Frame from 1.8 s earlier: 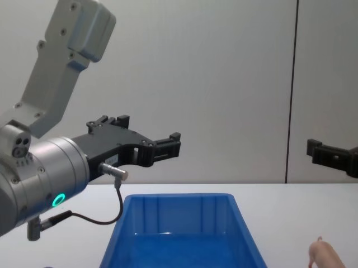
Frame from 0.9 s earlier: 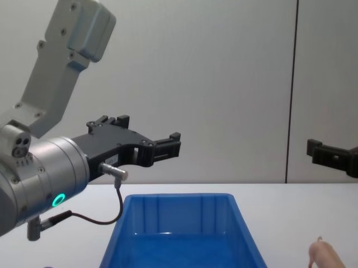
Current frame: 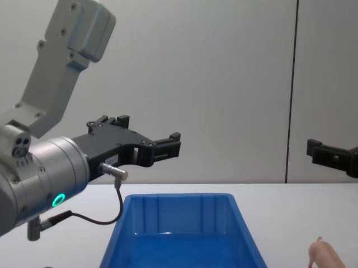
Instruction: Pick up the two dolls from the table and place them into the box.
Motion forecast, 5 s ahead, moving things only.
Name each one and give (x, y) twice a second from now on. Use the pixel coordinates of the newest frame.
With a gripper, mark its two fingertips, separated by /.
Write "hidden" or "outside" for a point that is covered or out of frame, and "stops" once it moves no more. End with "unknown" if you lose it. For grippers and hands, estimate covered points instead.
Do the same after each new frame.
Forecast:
right gripper: (313, 146)/(357, 137) (319, 149)/(357, 140) (337, 171)/(357, 162) (355, 193)/(357, 183) outside outside outside outside outside outside (236, 166)/(258, 157)

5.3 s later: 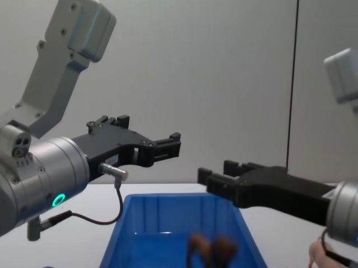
brown toy lion: (211, 254) (185, 266) stops
pink toy pig: (327, 260) (327, 260) (327, 260) (327, 260) (327, 260) (325, 259) (323, 259) (321, 259) (302, 228) (279, 190) (236, 167)
right gripper: (203, 175)/(229, 167) (191, 185)/(233, 172) (227, 182)/(274, 170) (270, 210)/(312, 197) (314, 238)/(350, 225) outside outside outside outside (263, 191)/(289, 185) (230, 183)/(257, 177)

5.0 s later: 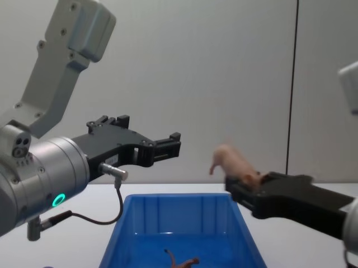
brown toy lion: (185, 266) (162, 267) stops
pink toy pig: (236, 167) (206, 247) stops
left gripper: (124, 120)/(176, 138) (124, 120)/(176, 138) (124, 120)/(176, 138) (124, 120)/(176, 138) (123, 121)/(174, 138) (111, 127)/(162, 144) (75, 150)/(127, 166) (40, 183)/(94, 199) (32, 218)/(86, 235) (26, 243)/(75, 258) (25, 251)/(62, 261)
right gripper: (230, 183)/(257, 177) (192, 192)/(229, 178) (210, 188)/(253, 175) (260, 183)/(308, 173) (298, 182)/(350, 174) (312, 181)/(357, 173) (316, 181)/(357, 173) stops

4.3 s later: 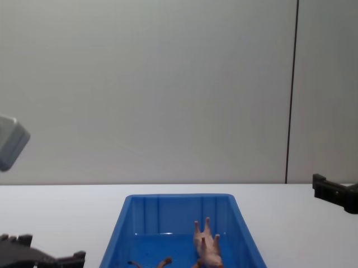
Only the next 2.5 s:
small blue toy: hidden hidden hidden (44, 252) (74, 216) (98, 188)
left gripper: (26, 240)/(81, 256) (25, 248)/(67, 260) (25, 256)/(53, 263) (36, 245)/(55, 249) (66, 203)/(81, 207) (89, 170)/(101, 174)

